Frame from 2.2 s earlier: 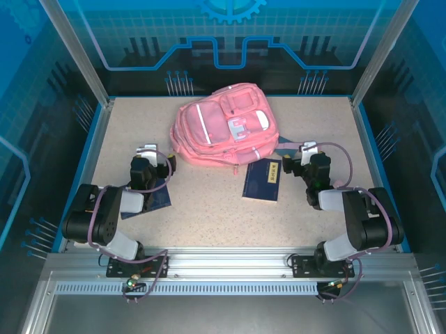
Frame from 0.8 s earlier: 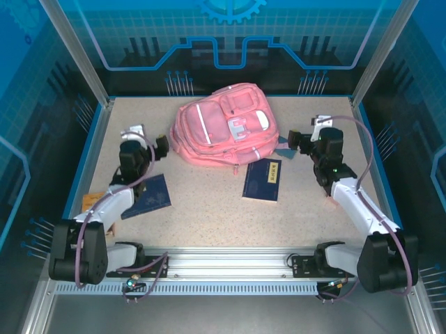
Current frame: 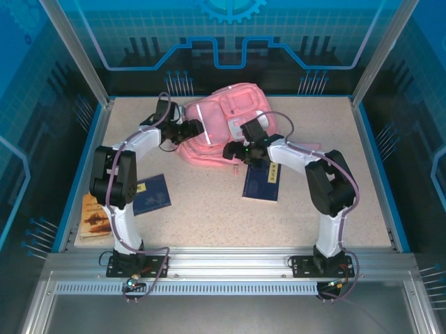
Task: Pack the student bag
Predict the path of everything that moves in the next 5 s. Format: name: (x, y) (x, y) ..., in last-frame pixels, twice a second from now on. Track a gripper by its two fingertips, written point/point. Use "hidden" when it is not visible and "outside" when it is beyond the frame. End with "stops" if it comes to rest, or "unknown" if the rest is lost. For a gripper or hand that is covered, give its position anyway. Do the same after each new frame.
pink backpack: (225, 126) (223, 129) (217, 142) (213, 150) (214, 150) (214, 150) (216, 149) (220, 147) (223, 144) stops
dark blue book with yellow label: (262, 180) (262, 180) (264, 181) (266, 182) (273, 179) (283, 174) stops
robot's left gripper: (188, 137)/(201, 131) (189, 151)/(201, 145) (204, 185)/(217, 179) (192, 189)/(207, 183) (187, 191)/(203, 185) (203, 173)/(219, 175) (215, 163)/(226, 169) (222, 163)/(224, 164) (228, 144)/(228, 145) (224, 134)/(224, 134) (223, 132)/(224, 132)
robot's right gripper: (227, 155)/(246, 161) (230, 153)/(248, 159) (242, 154)/(259, 160) (239, 181)/(252, 183) (231, 184)/(247, 187) (255, 179)/(271, 182) (262, 170)/(277, 174) (260, 172)/(273, 175) (259, 172)/(270, 172) (265, 162)/(273, 161) (260, 156)/(266, 153)

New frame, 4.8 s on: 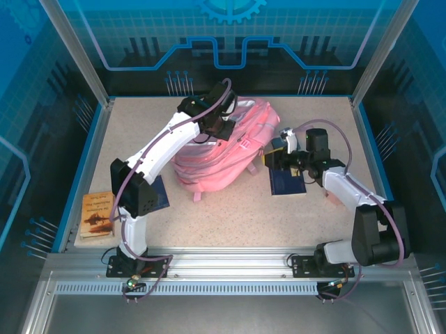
robot's right gripper: (262, 157)/(269, 154) (260, 155)/(264, 153) (263, 154)/(269, 151) (258, 162)/(263, 159) (256, 161)/(263, 158) (256, 157)/(260, 155) (257, 158)/(258, 157) (253, 168)/(258, 165) (256, 168)/(264, 164) (255, 163)/(262, 159) (258, 161)/(259, 160)

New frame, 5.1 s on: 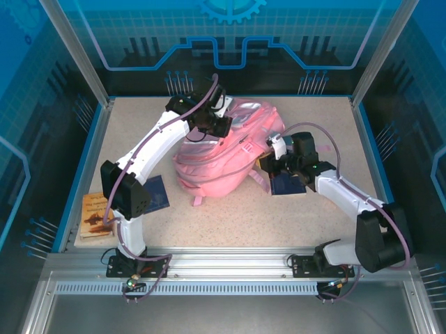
pink backpack: (225, 145) (223, 148) (229, 145) (236, 142) (237, 140) (237, 139) (238, 140) (238, 141) (238, 141) (236, 140) (230, 140)
small teal wallet: (286, 145) (287, 144) (293, 137) (296, 128) (297, 126) stops
robot's left gripper: (226, 131)/(226, 131) (227, 132)/(227, 132) (223, 135)/(233, 136) (219, 142)/(230, 150) (233, 149)/(239, 158) (237, 152)/(237, 153) (240, 149)/(240, 149) (241, 147)/(242, 147) (242, 147)/(242, 147) (225, 147)/(235, 150) (217, 181)/(228, 180)
robot's right gripper: (258, 160)/(258, 160) (234, 182)/(234, 182) (243, 177)/(244, 177) (263, 166)/(263, 166) (262, 165)/(263, 164) (262, 165)/(262, 165) (240, 183)/(240, 183) (257, 168)/(269, 172) (255, 163)/(261, 169) (249, 162)/(250, 163) (233, 157)/(234, 157)

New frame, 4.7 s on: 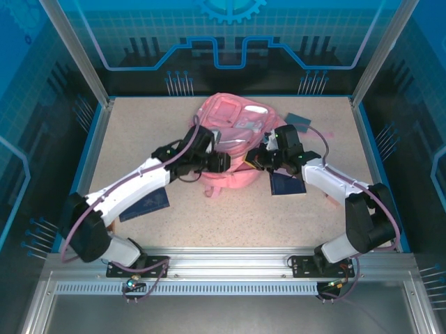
pink backpack: (235, 140) (227, 141) (227, 141) (226, 141) (236, 141) (241, 146) stops
robot's left gripper: (216, 161)/(228, 162) (216, 177)/(226, 175) (214, 176)/(219, 175) (215, 176)/(215, 176) (201, 171)/(201, 171) (224, 180)/(224, 180) (224, 182)/(224, 182) (213, 188)/(220, 189) (222, 190)/(231, 192) (224, 187)/(226, 188) (213, 186)/(214, 187)
robot's right gripper: (244, 159)/(244, 160) (231, 160)/(231, 160) (230, 161)/(230, 161) (230, 161)/(230, 161) (256, 159)/(257, 159) (252, 169)/(261, 178) (256, 178)/(256, 178) (258, 175)/(259, 175) (253, 168)/(253, 169) (252, 168)/(253, 169) (260, 171)/(261, 171)

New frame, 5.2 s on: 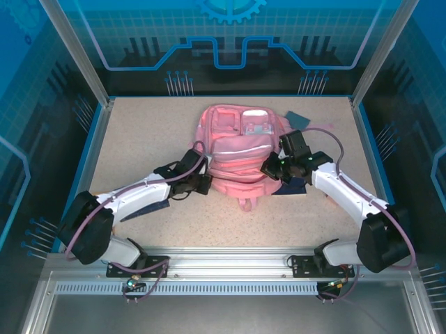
pink backpack: (242, 150) (246, 147) (242, 146) (215, 146) stops
dark blue book with yellow label: (286, 173) (287, 174) (288, 174) (288, 174) (288, 174) (285, 177) (273, 189) (268, 196) stops
small teal wallet: (296, 121) (298, 119) (297, 117) (282, 117) stops
robot's left gripper: (206, 182)/(206, 182) (199, 164)/(199, 164) (198, 153)/(198, 153) (163, 151)/(179, 149) (156, 155)/(178, 149) (165, 161)/(187, 153) (177, 156)/(198, 149) (222, 182)/(239, 179) (242, 195)/(254, 194) (247, 199)/(257, 200) (247, 199)/(254, 200)
robot's right gripper: (263, 170)/(263, 171) (268, 168)/(268, 168) (262, 169)/(262, 169) (221, 170)/(226, 171) (256, 158)/(271, 163) (267, 176)/(280, 180) (249, 196)/(262, 199) (272, 183)/(285, 187) (278, 196)/(287, 198) (277, 197)/(284, 199) (279, 197)/(282, 198)

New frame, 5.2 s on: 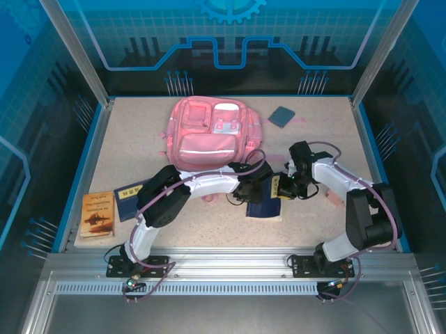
dark blue book with yellow label: (266, 196) (284, 188) (261, 165) (247, 158) (237, 148) (229, 137) (222, 127) (221, 121) (240, 130) (257, 138) (266, 145)
robot's left gripper: (247, 199)/(255, 200) (239, 168)/(259, 167) (229, 163)/(243, 152) (232, 159)/(240, 145) (228, 141)/(229, 137) (219, 130)/(220, 129) (209, 118)/(209, 117) (207, 116)/(207, 114) (204, 128)/(208, 117) (188, 149)/(210, 148) (202, 162)/(219, 173)
robot's right gripper: (279, 196)/(280, 196) (286, 180)/(286, 180) (269, 154)/(269, 154) (254, 148)/(254, 148) (254, 146)/(254, 146) (255, 145)/(266, 157) (230, 130)/(234, 148) (226, 126)/(226, 140) (232, 136)/(232, 137) (268, 145)/(269, 146) (272, 151)/(273, 153)

